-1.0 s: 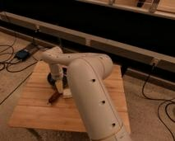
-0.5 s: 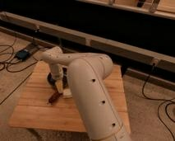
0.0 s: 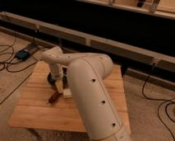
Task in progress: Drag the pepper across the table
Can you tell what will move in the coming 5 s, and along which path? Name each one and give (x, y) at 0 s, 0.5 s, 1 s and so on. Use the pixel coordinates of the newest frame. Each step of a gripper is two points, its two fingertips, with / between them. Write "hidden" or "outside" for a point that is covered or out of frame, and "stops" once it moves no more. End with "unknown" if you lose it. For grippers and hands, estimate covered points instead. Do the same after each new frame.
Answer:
dark red pepper: (55, 97) (55, 97) (55, 97) (55, 97) (55, 97) (55, 97) (55, 97) (55, 97) (55, 97) (55, 97) (52, 99)
robot's right gripper: (60, 95)/(59, 84) (60, 95)/(59, 84) (60, 94)/(59, 84) (60, 90)/(57, 79) (58, 96)/(50, 84) (54, 105)/(44, 94) (52, 106)/(41, 96) (54, 106)/(43, 96) (54, 106)/(44, 98) (50, 104)/(48, 102) (46, 105)/(46, 105)

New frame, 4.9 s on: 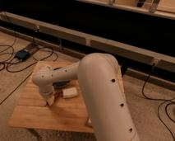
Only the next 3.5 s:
dark red pepper: (53, 98) (49, 103) (47, 107) (45, 112) (43, 117) (41, 124) (39, 130) (38, 134)
robot's right gripper: (47, 105)/(46, 104) (43, 108)/(42, 107) (41, 112)/(40, 111) (38, 118)/(37, 117) (35, 125)/(34, 124) (32, 132)/(31, 131) (30, 139)/(29, 139) outside

